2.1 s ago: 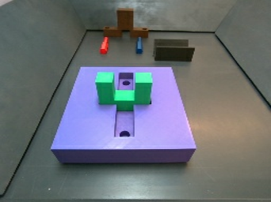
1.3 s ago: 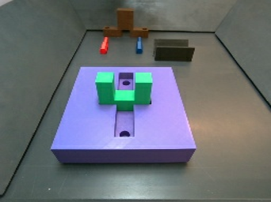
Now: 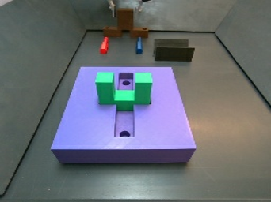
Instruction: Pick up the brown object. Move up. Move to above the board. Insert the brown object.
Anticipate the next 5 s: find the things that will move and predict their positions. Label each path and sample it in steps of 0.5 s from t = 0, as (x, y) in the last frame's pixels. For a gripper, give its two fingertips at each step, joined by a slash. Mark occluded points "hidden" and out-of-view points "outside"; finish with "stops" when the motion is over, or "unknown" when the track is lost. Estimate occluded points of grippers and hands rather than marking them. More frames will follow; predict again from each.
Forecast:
brown T-shaped block: (126, 24) (126, 23) (127, 22) (127, 21) (127, 12) hidden hidden hidden hidden (180, 2) (165, 7)
gripper: (135, 18)/(115, 16) (131, 17)/(121, 16) (131, 15)/(121, 15) (132, 16)/(122, 15) (132, 2)/(122, 1) outside outside outside outside outside outside

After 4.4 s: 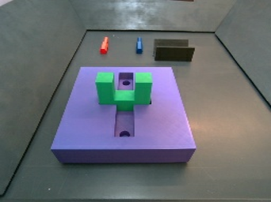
brown T-shaped block: (183, 0) (168, 6) (153, 11) (144, 21) (140, 35) (135, 50) (131, 62) (127, 74) (123, 86) (123, 95) (124, 97)
gripper: outside outside outside outside outside (135, 16)/(134, 8) (132, 27)/(133, 18) (129, 47)/(130, 36) (125, 62)/(126, 50) (126, 73)/(127, 61) (126, 77)/(128, 65)

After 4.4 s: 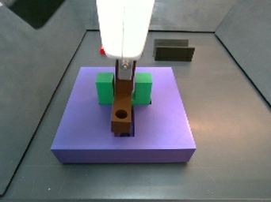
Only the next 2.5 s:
brown T-shaped block: (123, 94) (124, 97) (126, 99) (127, 101) stops
gripper: (125, 71)/(127, 59) (126, 77)/(128, 65) (130, 78)/(131, 66) (132, 78)/(133, 67) (136, 76)/(137, 65) (135, 79)/(136, 67)

